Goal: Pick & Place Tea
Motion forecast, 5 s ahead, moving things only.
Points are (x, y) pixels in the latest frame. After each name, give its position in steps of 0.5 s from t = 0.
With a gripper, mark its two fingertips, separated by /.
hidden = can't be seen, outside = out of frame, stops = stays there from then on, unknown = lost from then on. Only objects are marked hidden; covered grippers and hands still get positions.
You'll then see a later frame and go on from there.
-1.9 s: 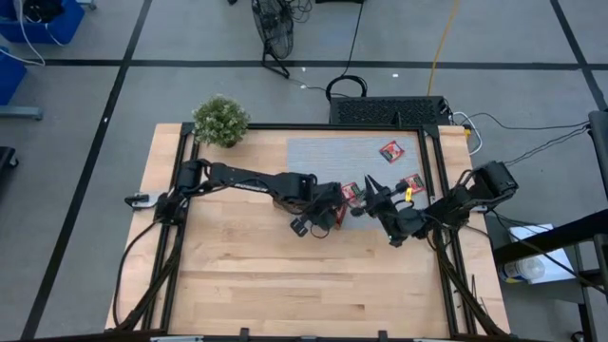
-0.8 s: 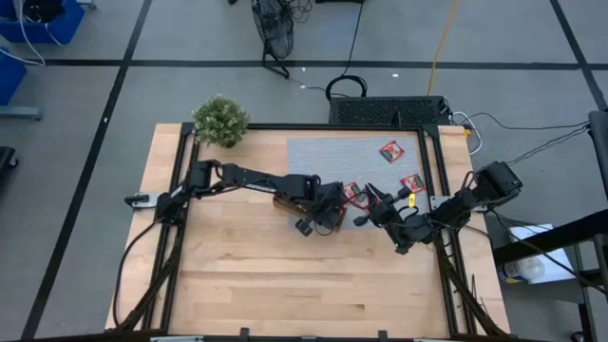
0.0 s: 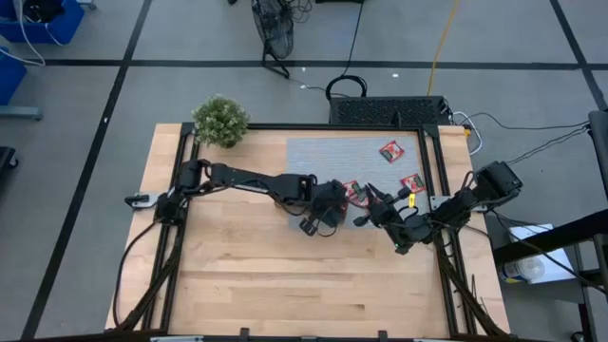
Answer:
red tea packet: (365, 199) (365, 199) (365, 199) (365, 199) (364, 198) (364, 197) (365, 190) (343, 164) (336, 156) (335, 156) (326, 167)
robot's left gripper: (336, 212)/(335, 212) (325, 192)/(324, 192) (304, 158)/(304, 159) (299, 155)/(299, 158) (298, 157)/(298, 162) (298, 157)/(298, 162) (298, 154)/(298, 158) (308, 149)/(308, 155) (332, 154)/(334, 168) (331, 153)/(332, 160) (328, 157)/(328, 157)
robot's right gripper: (366, 184)/(367, 184) (372, 178)/(376, 175) (338, 205)/(338, 204) (373, 206)/(379, 199) (370, 205)/(380, 197) (372, 207)/(379, 201) (370, 200)/(370, 199) (349, 159)/(350, 158) (341, 157)/(342, 156) (343, 156)/(344, 155) (339, 161)/(341, 160)

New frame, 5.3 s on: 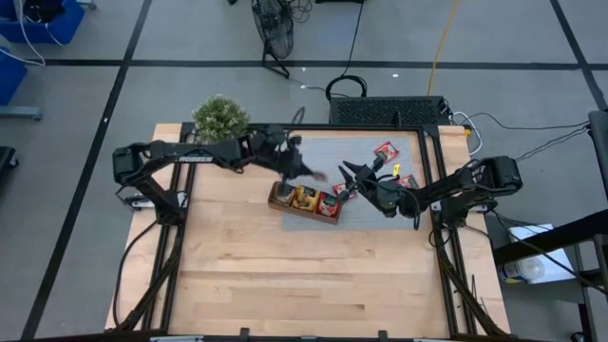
red tea packet: (318, 176) (321, 190) (324, 200) (327, 202) (328, 203) (327, 203) (327, 201) (329, 198) (329, 196) (326, 196) (322, 196)
robot's left gripper: (314, 171)/(314, 171) (316, 202)/(316, 202) (323, 207)/(323, 207) (323, 201)/(323, 202) (325, 203)/(324, 208) (326, 185)/(324, 195) (317, 174)/(314, 185) (314, 164)/(313, 174) stops
robot's right gripper: (338, 165)/(342, 161) (341, 158)/(345, 156) (342, 160)/(345, 157) (342, 160)/(345, 157) (342, 161)/(345, 158) (343, 166)/(346, 163) (345, 197)/(347, 190) (344, 203)/(345, 193) (347, 193)/(347, 189) (339, 187)/(339, 187) (341, 195)/(343, 184)

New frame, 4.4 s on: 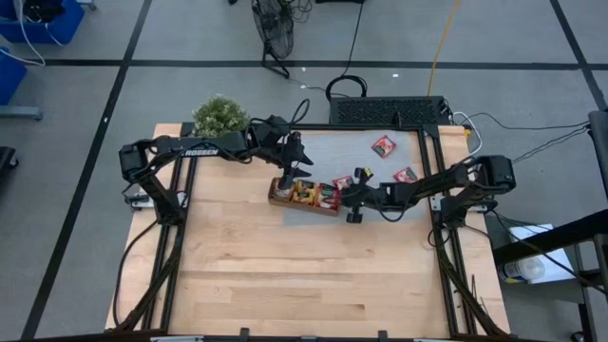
wooden tea box: (304, 197) (300, 196) (297, 195) (297, 194) (296, 194) stops
red tea packet: (327, 196) (323, 196) (319, 196) (319, 195) (317, 195) stops
red tea packet: (344, 184) (341, 185) (338, 185) (337, 184) (334, 182) (330, 181) stops
robot's right gripper: (341, 191)/(341, 191) (339, 193)/(340, 185) (340, 197)/(342, 186) (340, 193)/(340, 193) (337, 178)/(337, 177) (333, 192)/(336, 179) (334, 190)/(335, 186) (335, 182)/(335, 182) (359, 152)/(361, 149) (375, 146)/(387, 140) (376, 152)/(387, 147)

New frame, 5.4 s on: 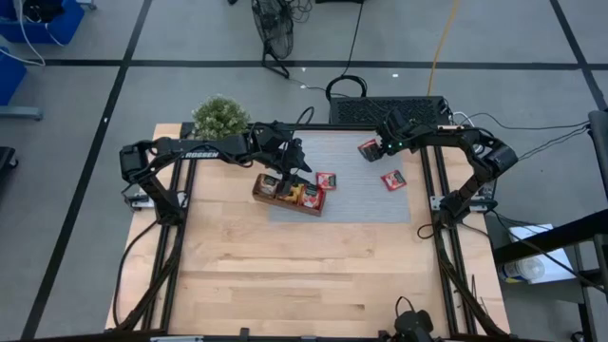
red tea packet: (371, 149) (371, 145) (357, 143) (338, 143) (334, 151) (331, 156) (330, 157) (318, 172) (302, 197) (306, 202) (308, 201)
robot's left gripper: (312, 173)/(309, 183) (312, 173)/(309, 183) (312, 173)/(309, 183) (311, 160)/(312, 170) (321, 154)/(323, 164) (321, 150)/(324, 160) (323, 154)/(324, 159) (306, 166)/(306, 166) (296, 204)/(296, 204) (305, 196)/(305, 196) (305, 197)/(305, 197)
robot's right gripper: (369, 153)/(379, 149) (373, 151)/(376, 150) (369, 145)/(369, 145) (344, 147)/(344, 147) (338, 153)/(338, 153) (334, 161)/(334, 161) stops

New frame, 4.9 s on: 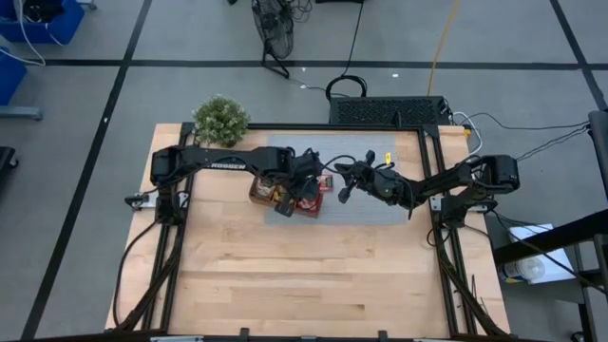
robot's left gripper: (306, 197)/(306, 197) (304, 198)/(304, 198) (306, 196)/(306, 197) (308, 188)/(305, 196) (303, 208)/(303, 208) (303, 203)/(303, 203) (308, 207)/(308, 207) (313, 209)/(312, 209) (312, 210)/(312, 211) (310, 209)/(310, 209) (309, 205)/(309, 206)

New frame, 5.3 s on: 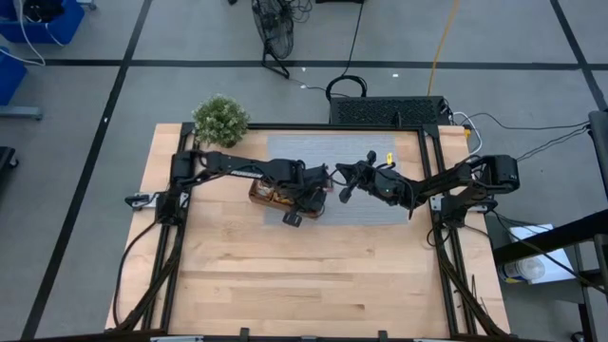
robot's left gripper: (308, 209)/(308, 209) (309, 209)/(309, 209) (310, 198)/(310, 198) (308, 191)/(308, 191) (312, 193)/(312, 193) (310, 183)/(310, 184) (302, 150)/(303, 153) (297, 148)/(298, 152) (296, 150)/(297, 154) stops
robot's right gripper: (335, 164)/(335, 164) (335, 164)/(335, 164) (333, 166)/(333, 166) (331, 170)/(331, 170) (325, 185)/(325, 185) (326, 184)/(326, 184) (328, 181)/(332, 169) (319, 179)/(322, 167) (328, 183)/(330, 176) (335, 173)/(335, 173) (323, 181)/(324, 174)

